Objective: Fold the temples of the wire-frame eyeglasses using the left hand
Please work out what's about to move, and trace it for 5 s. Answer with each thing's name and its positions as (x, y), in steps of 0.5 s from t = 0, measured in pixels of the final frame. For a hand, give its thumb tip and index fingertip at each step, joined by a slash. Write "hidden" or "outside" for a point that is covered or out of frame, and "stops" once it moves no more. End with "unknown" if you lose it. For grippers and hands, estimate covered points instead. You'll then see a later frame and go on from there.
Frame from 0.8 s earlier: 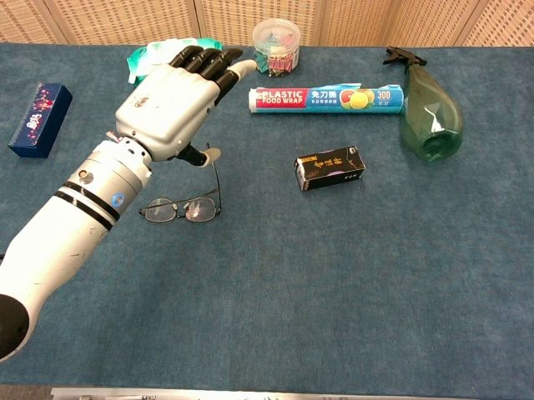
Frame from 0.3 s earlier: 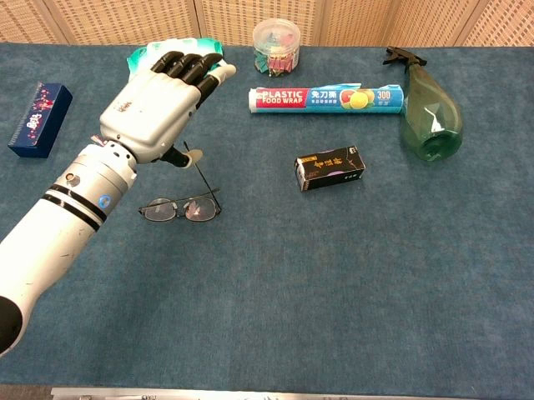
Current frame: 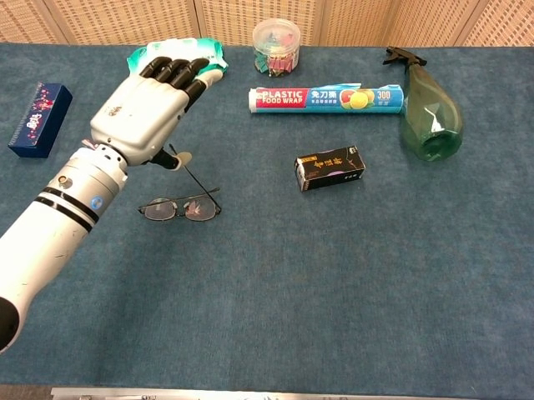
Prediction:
white five-fingered robot hand: (189, 157)/(220, 73) (178, 161)/(206, 79) (166, 168)/(189, 88) (164, 175)/(186, 98) (162, 181)/(182, 107) (160, 183)/(178, 111) (158, 178)/(175, 102) (154, 187)/(171, 111) (158, 194)/(175, 121) (155, 190)/(171, 116) (102, 150)/(116, 53)

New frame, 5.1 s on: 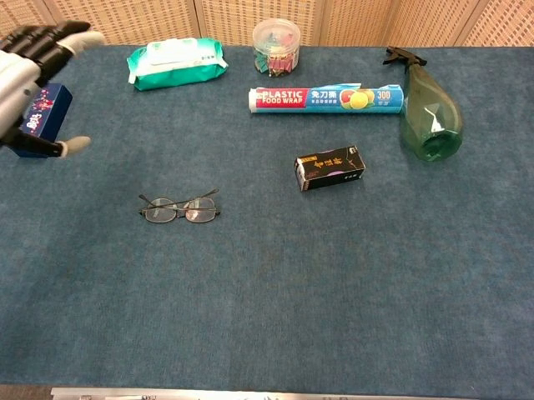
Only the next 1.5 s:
robot's left hand: (88, 85) outside outside unknown

